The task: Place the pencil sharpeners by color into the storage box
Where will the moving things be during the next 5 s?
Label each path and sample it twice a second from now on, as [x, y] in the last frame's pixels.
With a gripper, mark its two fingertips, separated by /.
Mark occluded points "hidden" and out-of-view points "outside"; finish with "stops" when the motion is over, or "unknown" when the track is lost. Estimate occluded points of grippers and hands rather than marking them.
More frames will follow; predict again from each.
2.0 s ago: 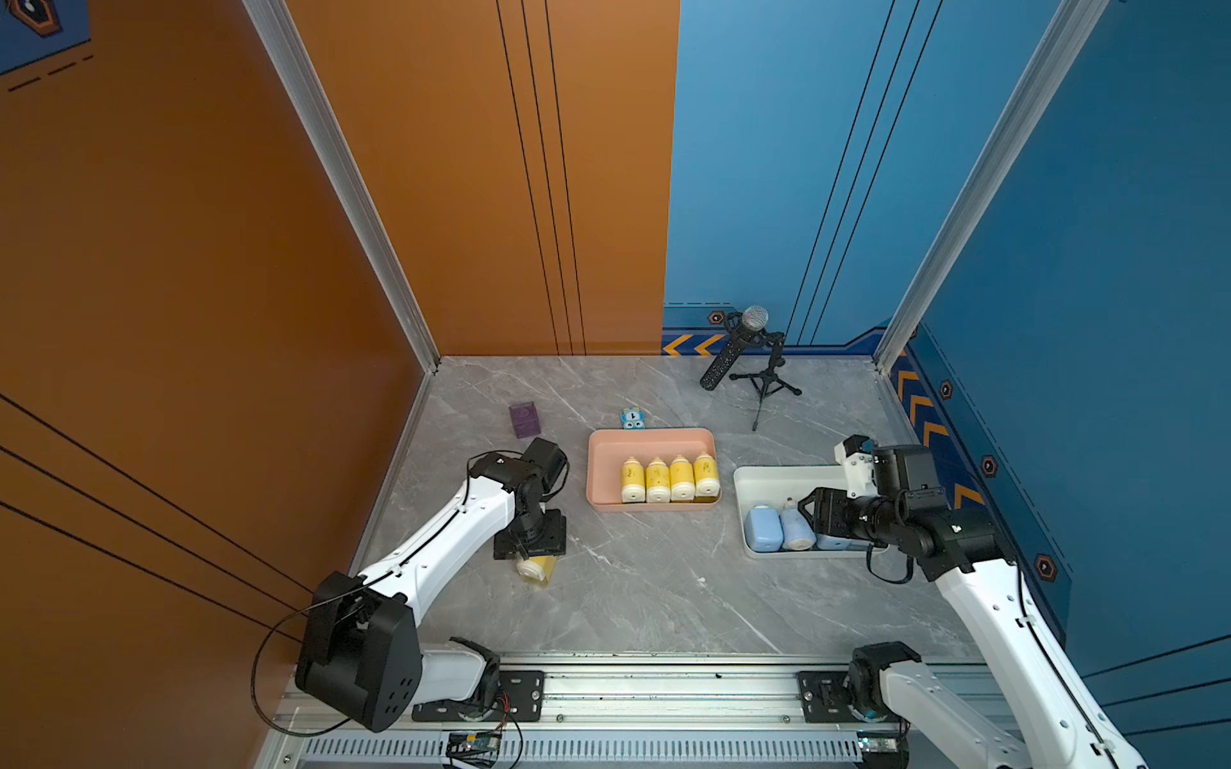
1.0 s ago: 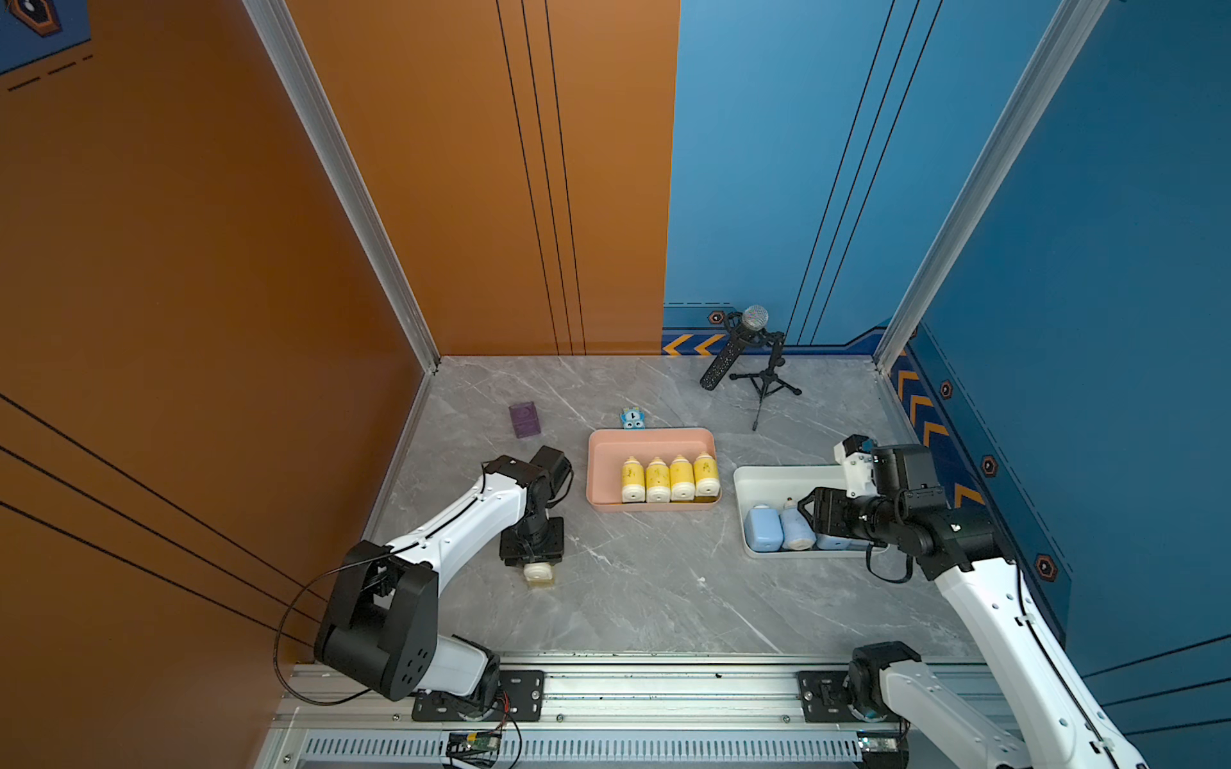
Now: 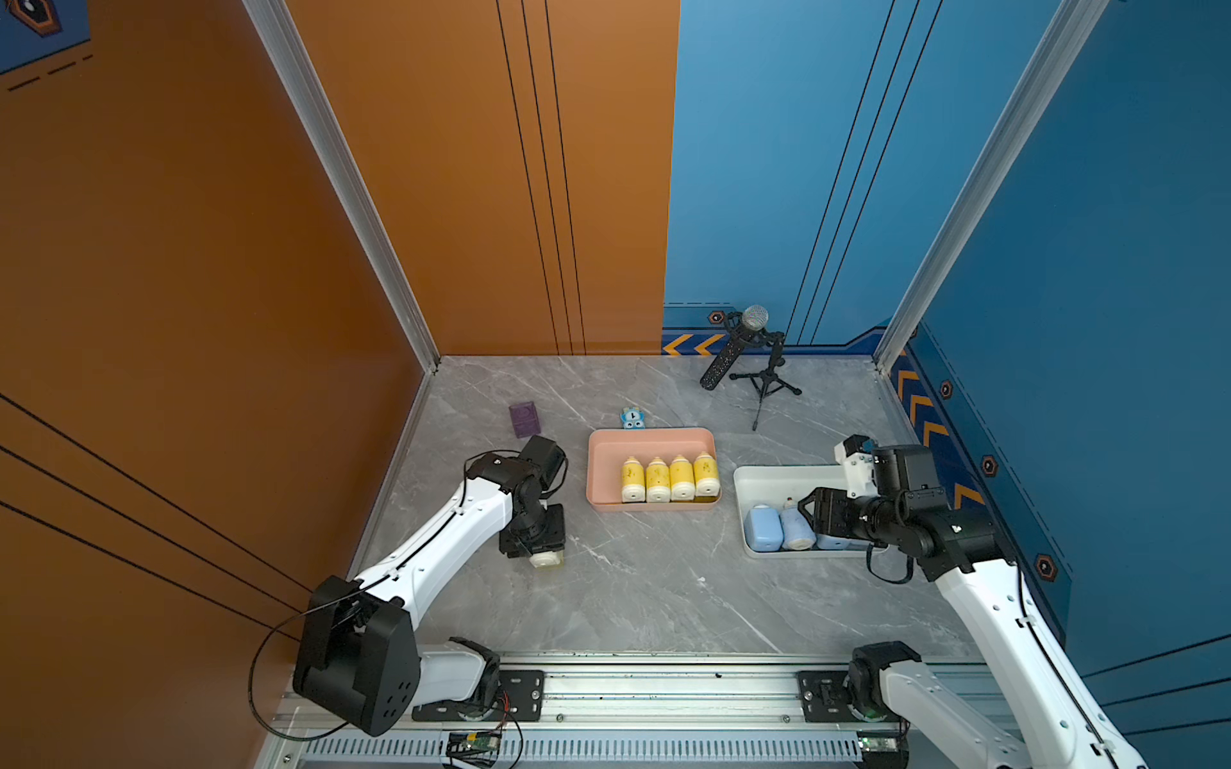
yellow pencil sharpener: [544, 548] [552, 515] [567, 484] [596, 469] [599, 471] [603, 473] stops
robot's left gripper: [533, 552]/[558, 547] [540, 519]/[566, 514] [557, 488]/[582, 484] [586, 474]/[610, 471] [592, 475]/[615, 473] [594, 476]/[617, 474] stops

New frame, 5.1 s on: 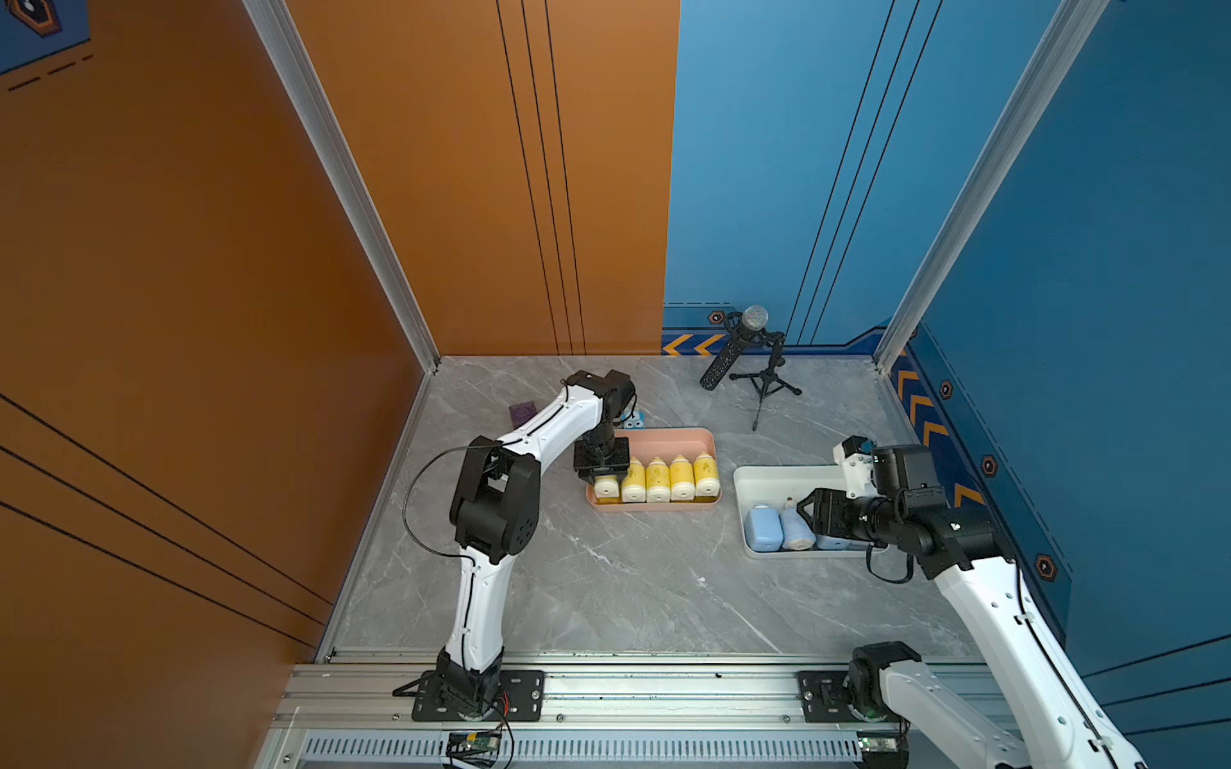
robot's left gripper: [598, 484]/[620, 482] [597, 484]/[620, 482] [595, 484]/[621, 482] [595, 479]/[622, 477] [593, 469]/[623, 466] [577, 458]/[613, 455] [525, 450]/[573, 440] [485, 462]/[532, 449] [477, 456]/[524, 447] stops
robot's right gripper: [799, 508]/[829, 512] [799, 508]/[830, 512] [799, 508]/[830, 512] [799, 508]/[830, 512] [799, 508]/[830, 512] [803, 505]/[835, 511] [801, 483]/[845, 493] [814, 468]/[866, 480] [825, 457]/[876, 472] [821, 454]/[870, 469] [815, 456]/[864, 469]

